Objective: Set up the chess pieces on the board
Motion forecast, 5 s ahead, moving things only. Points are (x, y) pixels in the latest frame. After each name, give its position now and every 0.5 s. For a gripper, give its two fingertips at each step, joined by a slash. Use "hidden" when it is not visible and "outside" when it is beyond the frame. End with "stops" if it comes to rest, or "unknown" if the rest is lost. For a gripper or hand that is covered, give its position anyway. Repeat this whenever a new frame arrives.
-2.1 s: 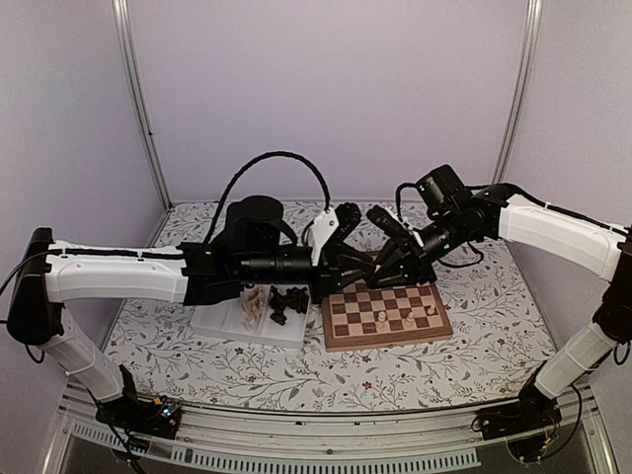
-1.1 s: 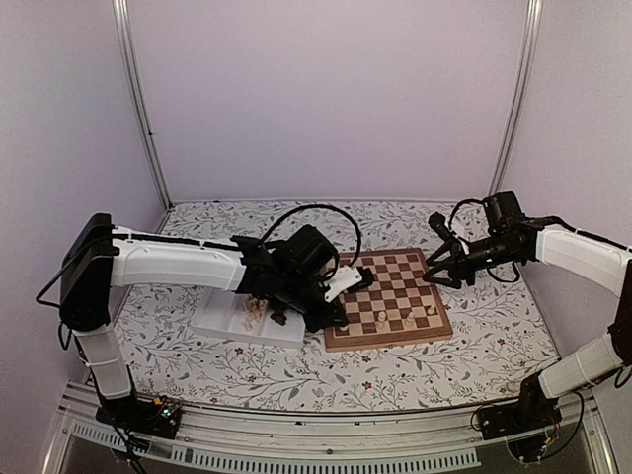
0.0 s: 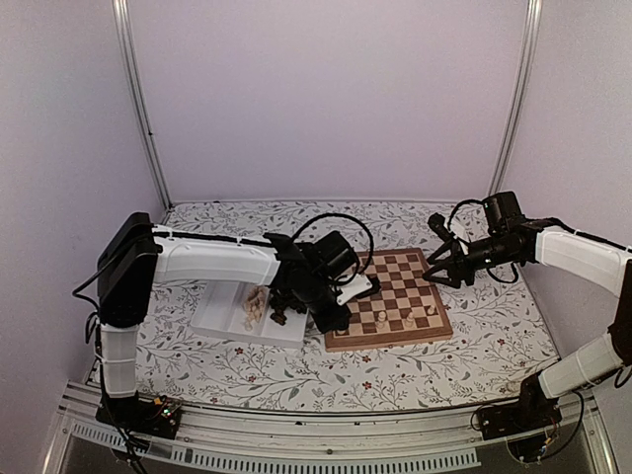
robot's left gripper: (342, 323)/(344, 327) (341, 318)/(347, 328) (299, 261)/(310, 270) (255, 272)/(265, 275) (259, 270)/(269, 273) (262, 273)/(272, 276) (265, 274)/(272, 276) (269, 272)/(272, 273) (264, 244)/(267, 245) (336, 290)/(338, 292) (341, 306)/(343, 308)

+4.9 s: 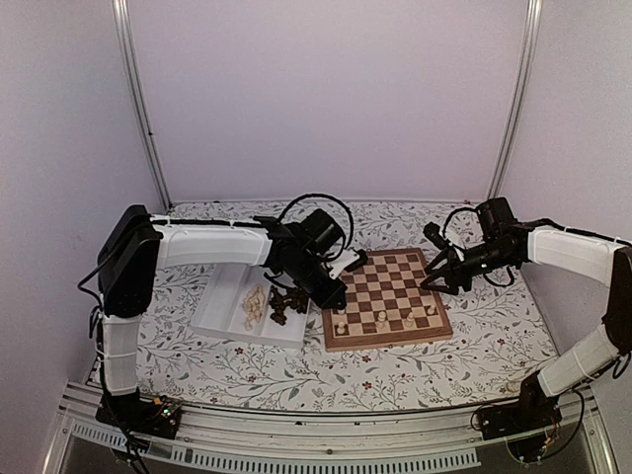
light wooden knight: (247, 305) (247, 305) (247, 305) (247, 305) (247, 305) (246, 307) (251, 306) (303, 290) (353, 310) (357, 322) (356, 324)
robot's left gripper: (341, 305)/(343, 307) (339, 311)/(342, 314) (336, 310)/(343, 317) (311, 266)/(322, 275) (240, 293)/(252, 298) (246, 302)/(251, 305) (243, 300)/(245, 300) (308, 284)/(310, 285) (355, 303)/(357, 305) (360, 316)/(361, 318) (357, 322)/(359, 324)

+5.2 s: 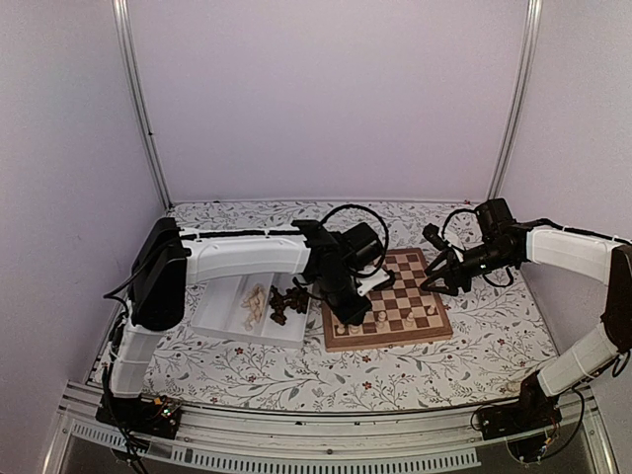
light wooden pawn: (249, 323) (249, 323) (249, 323) (249, 323) (249, 323) (249, 323) (249, 323) (249, 323) (250, 321) (254, 299) (280, 252)
light wooden rook: (253, 314) (253, 314) (253, 314) (253, 314) (253, 314) (253, 314) (253, 314) (251, 317) (250, 316) (252, 293) (274, 249)
robot's left gripper: (357, 321)/(360, 324) (343, 305)/(351, 314) (247, 293)/(256, 298) (251, 304)/(259, 308) (252, 306)/(261, 310) (250, 305)/(258, 309) (246, 303)/(256, 308) (247, 313)/(254, 316) (246, 312)/(249, 314) (249, 289)/(253, 291) (268, 250)/(272, 251)
robot's right gripper: (422, 287)/(426, 273) (422, 287)/(426, 273) (422, 287)/(426, 273) (422, 287)/(426, 273) (422, 288)/(426, 274) (422, 288)/(426, 274) (422, 288)/(426, 275) (422, 289)/(426, 275) (422, 289)/(426, 275) (422, 289)/(426, 275) (409, 251)/(410, 240)

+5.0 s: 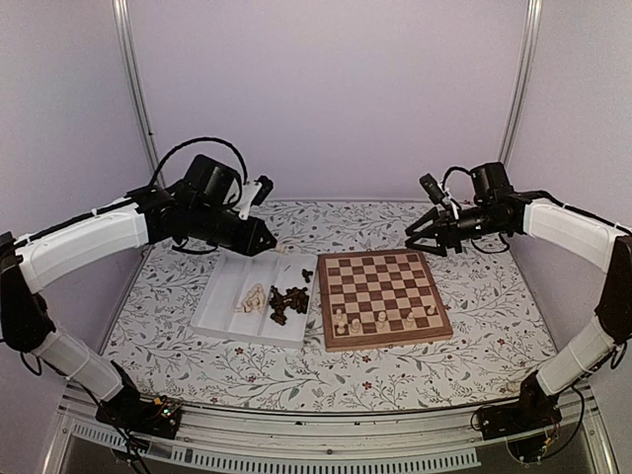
light wooden pawn: (281, 249) (333, 231) (356, 224) (358, 223) (360, 221) (373, 215) (400, 239) (419, 290) (419, 304) (420, 309) (420, 311)
light wooden rook: (275, 246) (325, 228) (346, 221) (348, 220) (348, 220) (339, 221) (324, 229) (319, 239) stops
robot's left gripper: (271, 244)/(275, 245) (327, 212)/(330, 213) (338, 217)/(340, 219) (339, 218)/(342, 219) (339, 217)/(342, 218) (332, 220)/(335, 222) (314, 228)/(317, 230) (312, 237)/(315, 239) stops
robot's right gripper: (407, 245)/(407, 234) (368, 222)/(363, 225) (362, 220)/(356, 224) (361, 220)/(358, 223) (360, 222)/(359, 223) (376, 204)/(375, 205) (407, 243)/(408, 241) (416, 290)/(416, 287) (420, 302)/(419, 300) (419, 308)/(419, 305) (420, 312)/(419, 306)

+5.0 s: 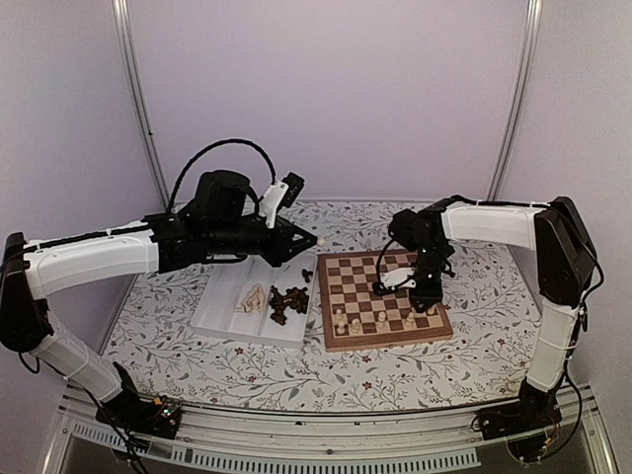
light wooden rook: (319, 242) (324, 248) (374, 267) (373, 284) (372, 294) (372, 294) (372, 294) (374, 293) (386, 290) (433, 301) (436, 316)
robot's left gripper: (312, 239)/(315, 241) (318, 245)/(322, 247) (368, 260)/(371, 263) (372, 290)/(375, 292) (373, 287)/(380, 293) (307, 233)/(321, 242) (227, 192)/(263, 207) (230, 192)/(265, 207) (232, 195)/(266, 210) (237, 197)/(270, 213) (240, 202)/(272, 219)
robot's right gripper: (419, 311)/(419, 306) (419, 312)/(419, 297) (447, 272)/(452, 257) (440, 278)/(445, 264) (429, 281)/(433, 267) (391, 283)/(394, 269) (368, 295)/(372, 282) (370, 296)/(372, 290) (382, 280)/(383, 278) (433, 301)/(434, 298) (436, 315)/(437, 312)

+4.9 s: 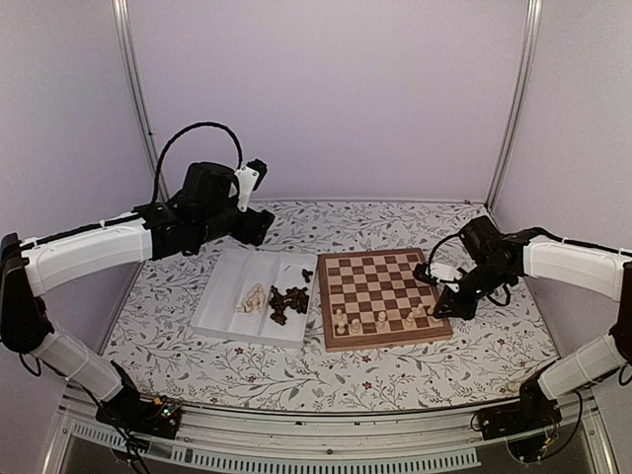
light wooden pawn: (256, 302) (256, 302) (256, 302) (256, 302) (256, 302) hidden hidden (253, 305) (262, 284) (325, 290) (349, 301)
robot's left gripper: (240, 202)/(272, 219) (241, 204)/(272, 220) (242, 204)/(273, 221) (243, 224)/(267, 235) (242, 287)/(255, 293) (247, 293)/(257, 298) (249, 297)/(258, 301) (250, 302)/(255, 304) (259, 279)/(262, 281) (339, 286)/(341, 288) (349, 298)/(351, 301)
robot's right gripper: (436, 314)/(437, 311) (434, 317)/(435, 314) (433, 320)/(437, 311) (433, 302)/(438, 289) (419, 293)/(423, 281) (419, 293)/(423, 281) (420, 293)/(424, 281) (420, 294)/(425, 282) (420, 294)/(425, 281) (427, 287)/(433, 275) (429, 287)/(435, 275)

